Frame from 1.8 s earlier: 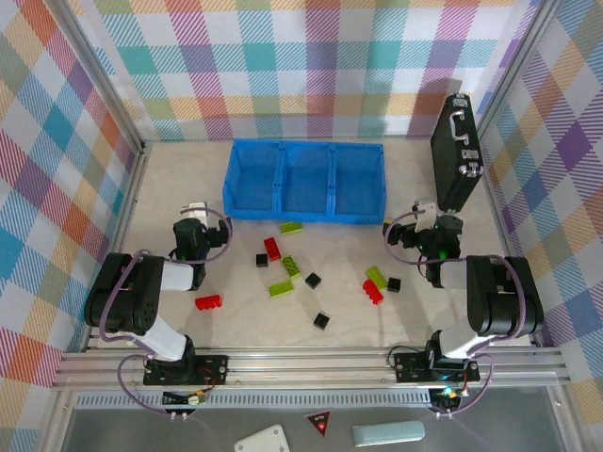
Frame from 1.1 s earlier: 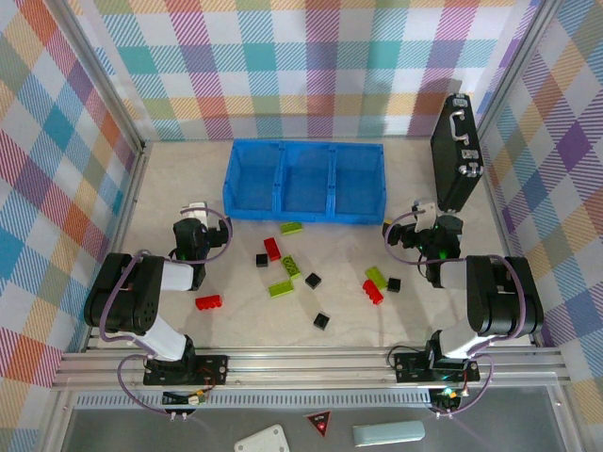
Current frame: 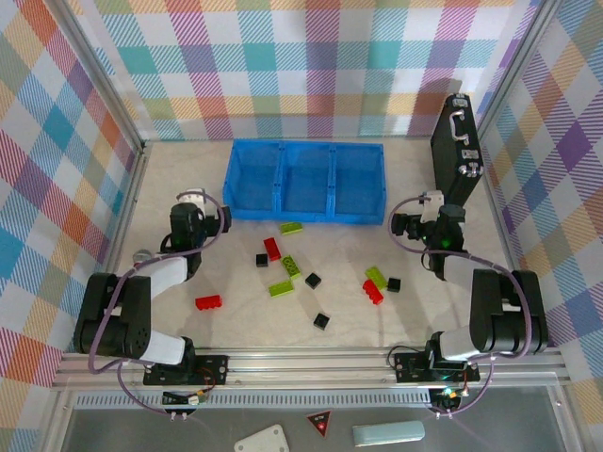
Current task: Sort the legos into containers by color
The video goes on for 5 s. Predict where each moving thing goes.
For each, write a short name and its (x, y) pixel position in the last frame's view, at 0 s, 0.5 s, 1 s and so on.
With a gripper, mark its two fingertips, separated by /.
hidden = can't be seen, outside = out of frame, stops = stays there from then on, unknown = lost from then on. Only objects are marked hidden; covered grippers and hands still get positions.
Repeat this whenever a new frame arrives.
robot's left gripper: (189, 211)/(221, 208) (196, 215)/(227, 206) (199, 222)/(229, 213) (197, 228)/(229, 224) (194, 226)/(227, 223) (195, 227)/(228, 224) (198, 229)/(230, 226) stops
robot's right gripper: (395, 213)/(425, 211) (380, 213)/(408, 211) (343, 229)/(367, 230) (347, 252)/(372, 253) (365, 284)/(385, 286) (363, 299)/(382, 301) (358, 295)/(374, 295) (363, 295)/(380, 293) (358, 298)/(372, 296) stops

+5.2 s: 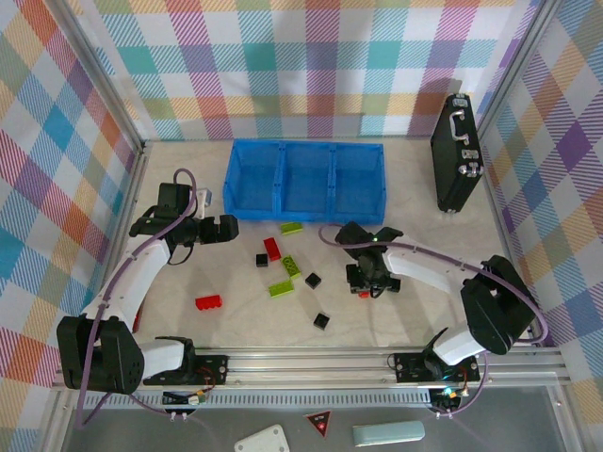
red lego brick: (364, 286) (355, 237) (364, 202) (366, 197) (355, 194) (350, 198) (347, 201) stops
robot's left gripper: (201, 231)/(233, 228) (201, 232)/(233, 228) (200, 231)/(231, 228) (199, 231)/(231, 228) (198, 231)/(230, 228) (198, 231)/(230, 228) (198, 231)/(230, 228) (197, 231)/(229, 228) (201, 230)/(231, 223) (245, 229)/(275, 225) (270, 227)/(298, 224)
robot's right gripper: (358, 289)/(367, 288) (351, 239)/(360, 239) (360, 205)/(367, 204) (374, 197)/(381, 197) (353, 193)/(359, 193) (345, 200)/(352, 201) (343, 200)/(352, 202) (345, 195)/(355, 197) (352, 212)/(361, 214) (356, 221)/(366, 223) (359, 225)/(368, 228)

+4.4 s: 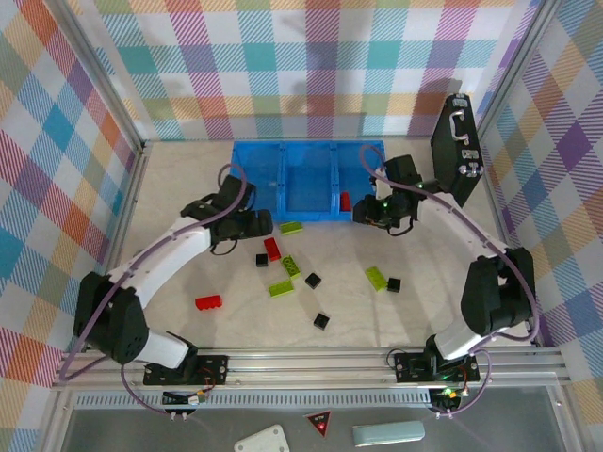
robot's left gripper: (235, 229)/(264, 224) (269, 227)/(297, 224) (277, 230)/(303, 227) (279, 228)/(304, 225) (280, 227)/(301, 225) (281, 227)/(301, 225) (286, 224)/(305, 222) (291, 210)/(311, 210) (298, 200)/(317, 202) (294, 196)/(313, 198) (297, 199)/(317, 202)
robot's right gripper: (355, 219)/(365, 221) (358, 224)/(368, 227) (359, 229)/(369, 231) (360, 228)/(370, 230) (361, 227)/(371, 229) (363, 229)/(373, 231) (366, 233)/(376, 235) (372, 233)/(382, 235) (380, 237)/(392, 239) (383, 243)/(394, 245) (382, 245)/(394, 247)

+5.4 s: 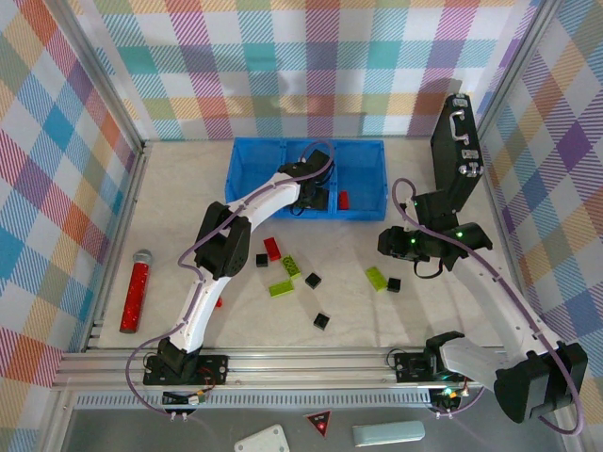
robot's left gripper: (295, 200)/(317, 203) (295, 200)/(317, 203) (288, 196)/(312, 198) (268, 217)/(292, 218) (255, 243)/(277, 243) (247, 257)/(266, 257) (253, 257)/(268, 256) (255, 259)/(267, 258) (256, 260)/(266, 259) (252, 246)/(263, 245) (247, 205)/(257, 204)
robot's right gripper: (381, 245)/(392, 247) (380, 245)/(392, 247) (379, 250)/(391, 252) (380, 259)/(391, 262) (380, 265)/(392, 267) stops

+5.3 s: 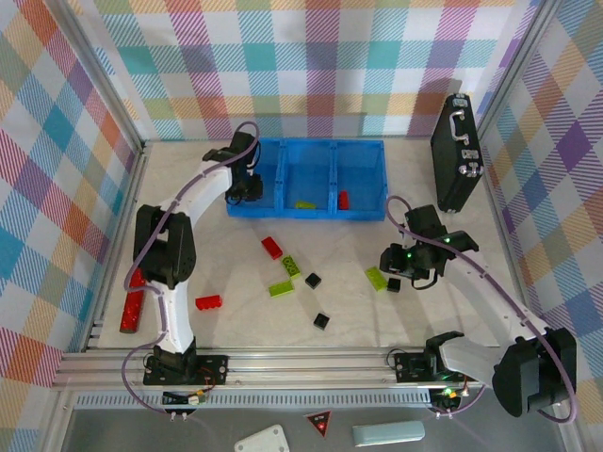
robot's left gripper: (244, 195)/(254, 194) (245, 199)/(255, 199) (240, 207)/(250, 207) (236, 213)/(247, 213) (236, 211)/(248, 210) (234, 199)/(247, 198) (214, 208)/(228, 206) (205, 226)/(220, 226) stops
robot's right gripper: (384, 266)/(396, 269) (386, 266)/(398, 269) (386, 266)/(398, 269) (385, 265)/(397, 267) (385, 264)/(397, 266) (383, 266)/(395, 269) (375, 267)/(388, 268) (367, 266)/(382, 264) (365, 272)/(380, 267) (364, 276)/(377, 271) (363, 277)/(375, 272)

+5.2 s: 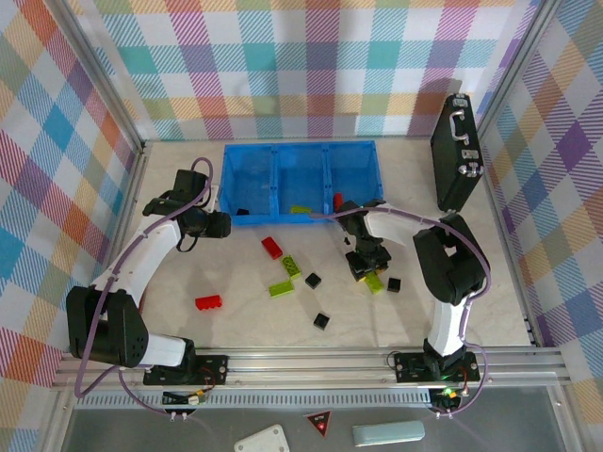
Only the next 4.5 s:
lime green lego brick: (301, 209) (301, 209) (301, 209) (299, 207) (297, 202) (295, 199) (294, 196) stops
lime green lego brick: (373, 282) (358, 265) (331, 235) (314, 216) (307, 207) (304, 204) (302, 204) (301, 204) hidden hidden
robot's right gripper: (363, 279)/(374, 274) (354, 266)/(364, 262) (322, 233)/(332, 228) (301, 199)/(311, 197) (302, 197)/(312, 197) (296, 203)/(307, 203) (294, 199)/(309, 199) (293, 191)/(309, 191) (302, 227)/(319, 224) (305, 261)/(321, 258)

